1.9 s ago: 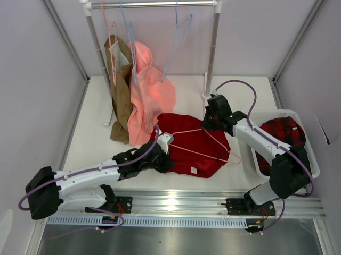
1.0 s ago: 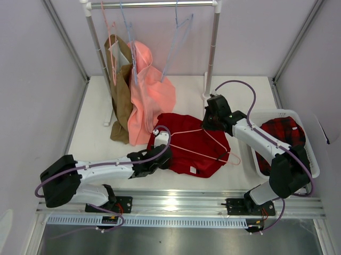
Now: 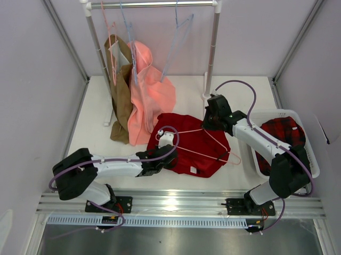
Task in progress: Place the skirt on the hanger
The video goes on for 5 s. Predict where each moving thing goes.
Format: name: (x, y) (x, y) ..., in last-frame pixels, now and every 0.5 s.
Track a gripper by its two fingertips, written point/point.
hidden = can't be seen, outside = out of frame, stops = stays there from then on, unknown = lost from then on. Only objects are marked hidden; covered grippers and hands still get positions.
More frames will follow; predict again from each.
pink wire hanger: (200, 142) (200, 142) (200, 142) (200, 143) (201, 146) (201, 148) (202, 150) (202, 151) (201, 152) stops
robot's left gripper: (168, 158)/(169, 158) (172, 155)/(172, 155) (173, 157)/(173, 157) (166, 152)/(166, 152) (161, 147)/(161, 147) (156, 144)/(156, 144) stops
robot's right gripper: (203, 126)/(204, 126) (203, 126)/(204, 126) (203, 126)/(204, 126) (204, 125)/(204, 125) (204, 129)/(205, 129) (207, 132)/(207, 132) (208, 134)/(209, 134) (207, 135)/(207, 135) (205, 137)/(206, 137) stops

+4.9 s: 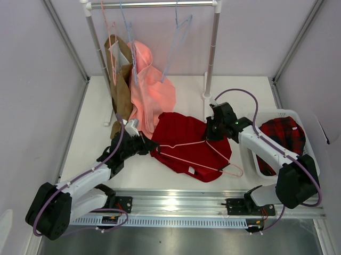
robot's left gripper: (157, 144)/(157, 144) (157, 143)/(157, 143) (157, 145)/(157, 145) (158, 143)/(158, 143) (158, 144)/(158, 144) (159, 142)/(159, 142) (159, 142)/(159, 142) (158, 143)/(158, 143) (157, 147)/(157, 147) (159, 147)/(159, 147) (160, 155)/(162, 155)
robot's right gripper: (204, 139)/(204, 139) (207, 137)/(208, 137) (211, 134)/(212, 134) (209, 134)/(210, 134) (210, 133)/(211, 133) (208, 134)/(209, 134) (209, 134)/(209, 134) (204, 138)/(205, 138) (202, 143)/(203, 143) (200, 143)/(201, 143) (207, 141)/(208, 141)

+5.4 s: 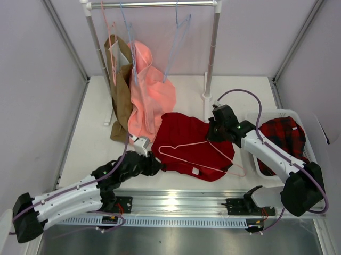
robot's left gripper: (157, 163)/(162, 165) (162, 165)/(168, 168) (163, 167)/(169, 169) (166, 165)/(172, 167) (165, 167)/(171, 169) (166, 168)/(171, 170) (166, 168)/(170, 170) (169, 169)/(169, 169) (170, 165)/(170, 165) (165, 161)/(165, 161) (163, 155)/(163, 155)

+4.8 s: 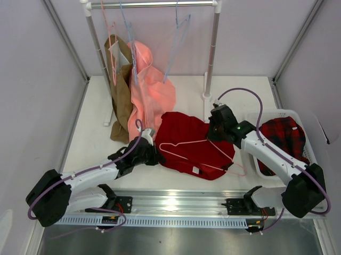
robot's left gripper: (164, 158)/(164, 158) (162, 153)/(162, 153) (160, 152)/(160, 152) (160, 151)/(160, 151) (159, 150)/(159, 150) (158, 149)/(158, 149) (158, 149)/(158, 149) (159, 149)/(159, 149) (160, 149)/(160, 149) (163, 147)/(163, 147) (164, 146)/(164, 146)

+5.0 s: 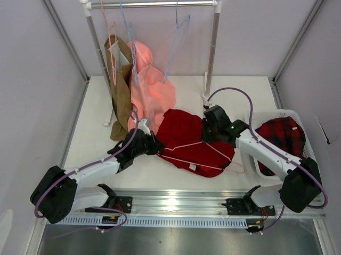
red skirt: (194, 143) (194, 142) (194, 142) (194, 142) (193, 142) (192, 142) (192, 143) (192, 147) (192, 148) stops
pink wire hanger: (201, 153) (199, 152) (196, 148) (198, 143) (196, 135) (195, 130) (194, 127) (190, 127) (189, 128) stops
robot's left gripper: (165, 146)/(165, 146) (166, 144)/(166, 144) (167, 141)/(167, 141) (168, 137)/(168, 137) (168, 124)/(175, 126) (170, 110)/(181, 121) (178, 114)/(185, 128) (185, 120)/(188, 127) (189, 124)/(191, 130) (191, 127)/(191, 128) (191, 127)/(191, 127)
robot's right gripper: (202, 138)/(203, 138) (201, 137)/(202, 137) (198, 133)/(199, 133) (199, 127)/(199, 127) (198, 120)/(199, 120) (196, 113)/(196, 113) (192, 112)/(193, 111) (188, 111)/(188, 111) (186, 112)/(187, 112) stops

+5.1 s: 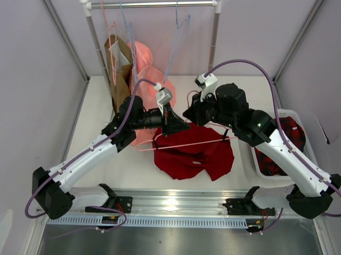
red skirt: (193, 150) (193, 151) (191, 153) (190, 153) (189, 153) (185, 153) (177, 148) (166, 135) (172, 124) (176, 115) (176, 110)
pink wire hanger: (188, 130) (187, 129) (185, 127) (180, 127) (175, 126) (165, 124) (154, 116) (150, 98) (161, 82) (170, 69) (166, 62)
blue wire hanger: (177, 41) (177, 41) (177, 41) (177, 41) (177, 41) (177, 41) (177, 41) (177, 41) (179, 41) (189, 42) (183, 43)
robot's left gripper: (191, 127)/(191, 127) (190, 125)/(191, 127) (187, 124)/(187, 124) (184, 122)/(184, 122) (179, 120)/(179, 120) (169, 118)/(169, 118) (151, 110)/(151, 110) (149, 88)/(149, 88) (162, 74)/(162, 74) (176, 62)/(176, 62) (166, 52)/(166, 52)
robot's right gripper: (185, 112)/(186, 112) (185, 110)/(185, 110) (183, 109)/(183, 109) (178, 108)/(182, 106) (177, 108)/(194, 101) (180, 108)/(200, 102) (192, 94)/(213, 92) (187, 90)/(206, 89) (196, 91)/(216, 91) (205, 92)/(224, 92) (209, 93)/(229, 94)

